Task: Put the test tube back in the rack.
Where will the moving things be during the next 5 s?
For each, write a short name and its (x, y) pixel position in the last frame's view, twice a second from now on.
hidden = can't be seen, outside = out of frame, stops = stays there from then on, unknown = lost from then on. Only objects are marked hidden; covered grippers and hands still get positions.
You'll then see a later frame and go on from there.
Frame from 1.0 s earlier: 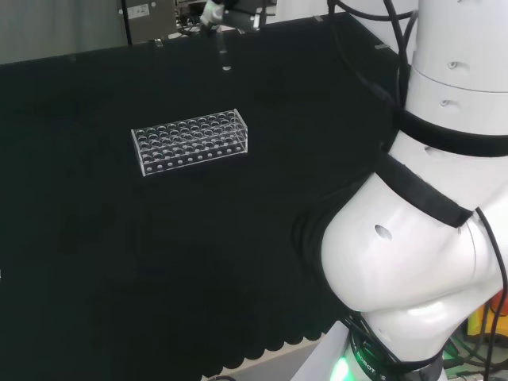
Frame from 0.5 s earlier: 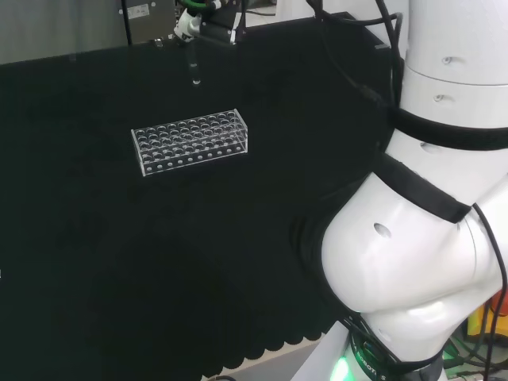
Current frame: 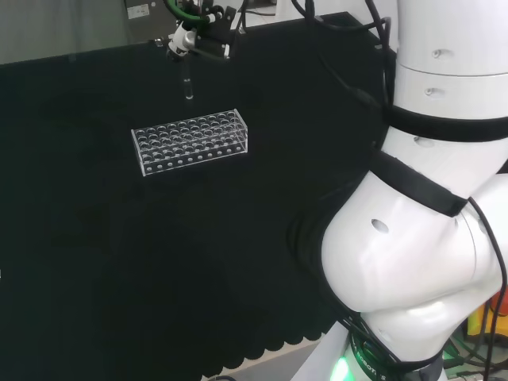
clear glass test tube: (187, 77) (180, 86) (178, 90) (176, 94) (176, 97) (176, 100) (175, 102) (174, 103) (176, 104) stops
robot's hand: (172, 50) (165, 59) (152, 64) (155, 67) (172, 77) (167, 75) (156, 77) (161, 81) (158, 80) (164, 83) (160, 84)

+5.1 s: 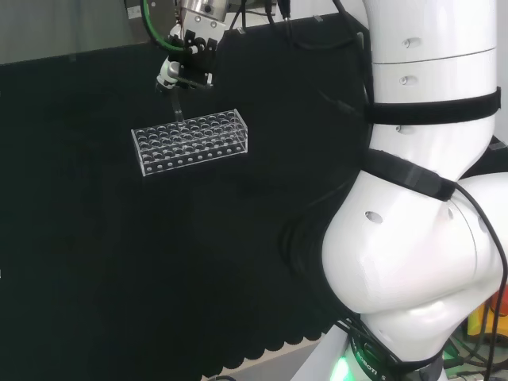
clear glass test tube: (176, 108) (179, 109) (181, 110) (183, 111) (184, 112) (185, 116) (185, 119) (186, 121) (186, 123) (186, 120) (186, 116)
robot's hand: (160, 85) (170, 86) (173, 89) (172, 88) (171, 91) (172, 94) (173, 99) (177, 112) (176, 113) (180, 97) (182, 71)

